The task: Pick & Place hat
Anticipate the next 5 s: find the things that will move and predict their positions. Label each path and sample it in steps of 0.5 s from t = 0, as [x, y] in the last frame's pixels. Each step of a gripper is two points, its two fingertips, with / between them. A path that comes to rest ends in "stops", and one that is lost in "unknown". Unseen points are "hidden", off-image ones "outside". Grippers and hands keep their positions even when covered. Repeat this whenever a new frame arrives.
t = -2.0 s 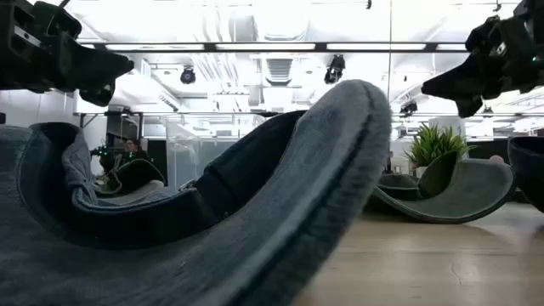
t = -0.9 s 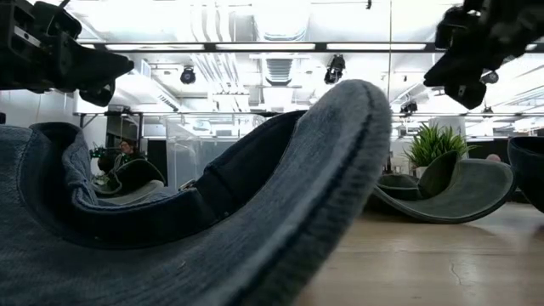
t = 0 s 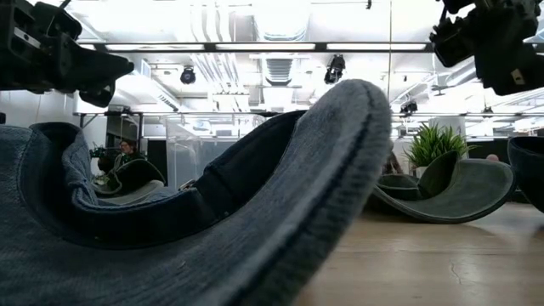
olive green baseball cap: [439, 191] [439, 191] [439, 191] [439, 191] [439, 191] [441, 191] [448, 191] [401, 94] [364, 20] [350, 12] [343, 54]
robot's right gripper: [481, 76]/[486, 83] [478, 92]/[495, 107] [451, 126]/[474, 139] [462, 156]/[485, 165] [454, 172]/[477, 180] [453, 182]/[469, 188] [465, 185]/[466, 185] [432, 99]/[433, 100] [400, 0]/[400, 1] [380, 6]/[380, 6] [369, 37]/[369, 37]

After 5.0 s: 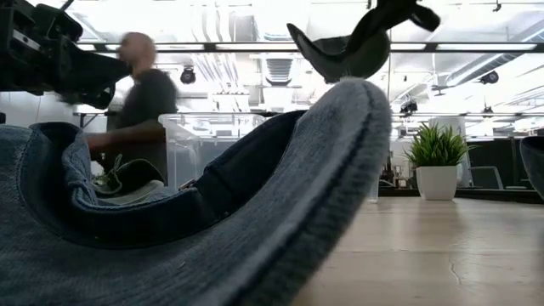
olive green baseball cap: [343, 54] [321, 105] hidden hidden hidden hidden hidden hidden hidden hidden hidden
robot's left gripper: [127, 77]/[124, 74] [127, 77]/[124, 74] [127, 77]/[124, 74] [127, 77]/[124, 74] [127, 77]/[124, 74] [127, 77]/[124, 74] [127, 77]/[124, 74] [121, 62]/[117, 59] [122, 32]/[117, 28] [141, 19]/[137, 14] [164, 10]/[162, 3]
robot's right gripper: [369, 37]/[369, 37] [349, 89]/[349, 89] [347, 112]/[348, 112] [354, 119]/[355, 119] [351, 117]/[357, 121] [352, 109]/[359, 113] [348, 94]/[352, 97] [334, 20]/[333, 26] outside [401, 10]/[399, 15] [409, 21]/[406, 26]

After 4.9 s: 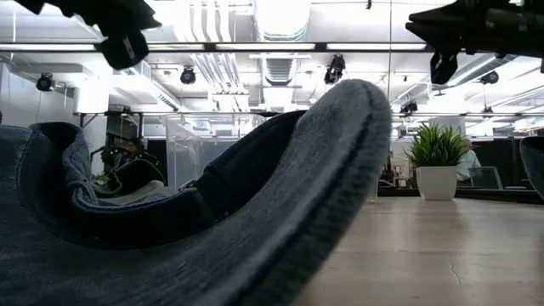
robot's left gripper: [157, 20]/[155, 14] [161, 10]/[160, 2] [96, 57]/[101, 50] [54, 99]/[61, 96] [24, 111]/[32, 109] [15, 119]/[24, 119] [20, 129]/[29, 129] [18, 129]/[27, 129] [2, 137]/[26, 137] [1, 150]/[30, 149] [11, 170]/[39, 167]

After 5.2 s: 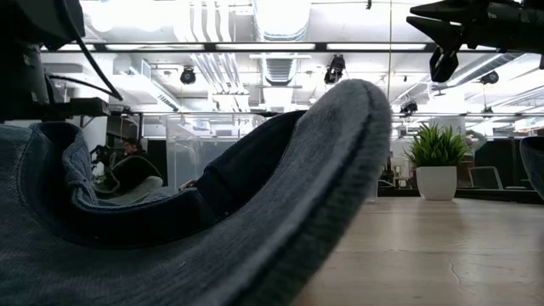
olive green baseball cap: [120, 184] [128, 181] [155, 128] [183, 76] [211, 23] [253, 4] [265, 8] [261, 15] [262, 15] [270, 7] [272, 8]
robot's left gripper: [19, 181]/[46, 177] [60, 186]/[62, 185] [55, 134]/[56, 134] [109, 39]/[109, 39] [174, 1]/[174, 1] outside outside outside outside outside outside
robot's right gripper: [410, 12]/[407, 18] [410, 12]/[407, 18] [410, 12]/[407, 18] [410, 12]/[407, 18] [400, 2]/[396, 11] outside/[354, 2] outside outside [309, 0]/[308, 22] [309, 12]/[310, 33] [308, 5]/[309, 23]

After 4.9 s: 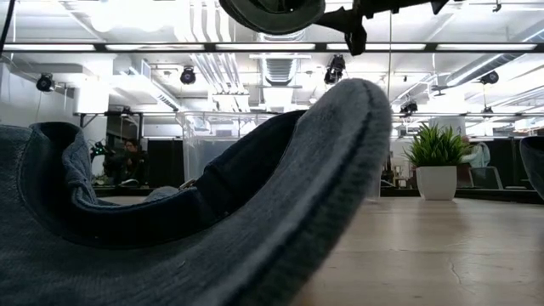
olive green baseball cap: [272, 7] [273, 12] [279, 21] [302, 33] [313, 81] [319, 118] [313, 138] hidden hidden hidden hidden
robot's left gripper: outside outside outside outside [151, 19]/[157, 17] [136, 43]/[140, 39] [129, 66]/[132, 60] [128, 74]/[130, 68] stops
robot's right gripper: outside/[308, 18] [310, 17]/[310, 18] [310, 21]/[310, 21] [341, 31]/[341, 31] [348, 78]/[348, 78] [357, 98]/[357, 98] [355, 114]/[355, 114] [351, 109]/[356, 113] [349, 79]/[356, 85] [337, 107]/[340, 108] [344, 137]/[345, 137]

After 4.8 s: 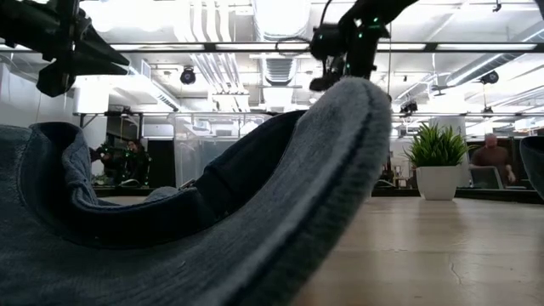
robot's left gripper: [128, 74]/[130, 68] [128, 74]/[130, 68] [128, 74]/[130, 68] [128, 74]/[130, 68] [129, 78]/[132, 72] [133, 80]/[136, 74] stops
robot's right gripper: [341, 130]/[343, 131] [344, 139]/[346, 139] [343, 142]/[344, 142] [366, 70]/[368, 70] [441, 29]/[442, 31] outside outside outside outside outside outside

